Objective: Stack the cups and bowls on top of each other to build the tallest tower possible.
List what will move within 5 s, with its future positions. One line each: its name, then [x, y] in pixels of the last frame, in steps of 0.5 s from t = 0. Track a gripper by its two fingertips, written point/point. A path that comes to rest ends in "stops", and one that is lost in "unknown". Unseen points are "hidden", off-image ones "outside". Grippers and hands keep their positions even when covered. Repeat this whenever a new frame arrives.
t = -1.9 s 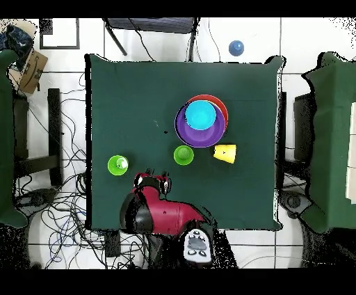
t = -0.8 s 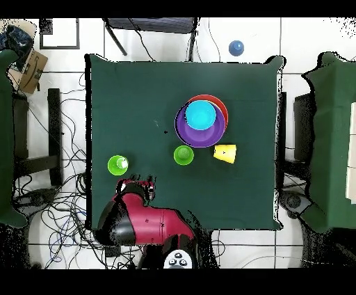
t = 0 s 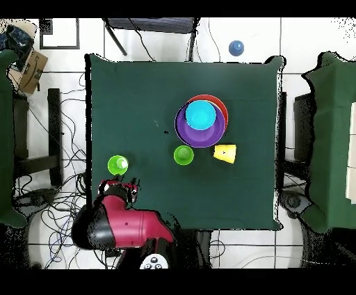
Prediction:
gripper: [122, 174]/[134, 176] [119, 177]/[131, 179] [126, 174]/[137, 177] [130, 175]/[140, 178] [129, 175]/[140, 178] [126, 178]/[136, 181] [125, 178]/[135, 180] [125, 176]/[135, 179] [123, 176]/[133, 179] [118, 170]/[129, 172] [115, 164]/[126, 167]

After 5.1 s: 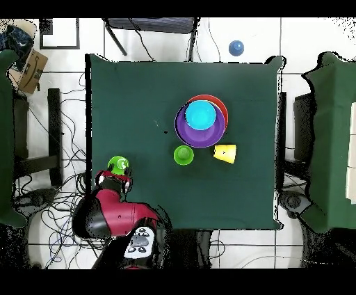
green plastic cup: [118, 166] [118, 166] [118, 166] [118, 166] [117, 169] [117, 169] [121, 157] [128, 152] [141, 149] [150, 145] [157, 138]
gripper: [115, 164]/[126, 167] [116, 165]/[127, 168] [119, 167]/[129, 169] [121, 169]/[131, 172] [126, 170]/[126, 170] [127, 168]/[127, 168] [131, 157]/[131, 157] [139, 152]/[139, 152] [152, 150]/[152, 150] [166, 147]/[166, 147] [172, 140]/[172, 140]

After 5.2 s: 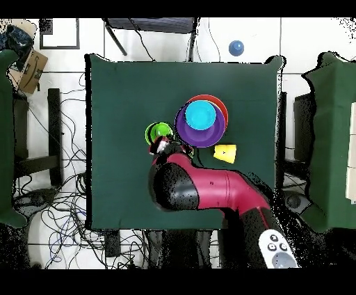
green plastic cup: [160, 135] [163, 130] [173, 130] [176, 120] [176, 110] [177, 101] [183, 90] [191, 78] [197, 70] [199, 67] [198, 68]
gripper: [172, 135]/[172, 135] [176, 130]/[176, 130] [186, 131]/[186, 131] [190, 121]/[190, 121] [190, 109]/[190, 109] [191, 101]/[191, 101] [200, 90]/[200, 90] [208, 75]/[208, 75] [213, 67]/[213, 67] [214, 62]/[214, 62] [210, 65]/[210, 65]

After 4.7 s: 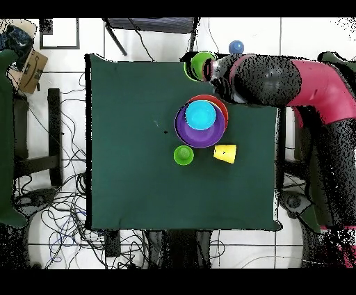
green plastic cup: [200, 66] [197, 69] [196, 71] [197, 73] [199, 77] [200, 83] [202, 91] [202, 96] [199, 95] [195, 96] [195, 99]
gripper: [213, 63]/[213, 63] [209, 65]/[209, 65] [208, 68]/[208, 68] [210, 69]/[210, 69] [214, 73]/[214, 73] [215, 81]/[215, 81] [216, 90]/[216, 90] [217, 94]/[217, 94] [212, 91]/[212, 91] [207, 93]/[207, 93] [208, 95]/[208, 95]

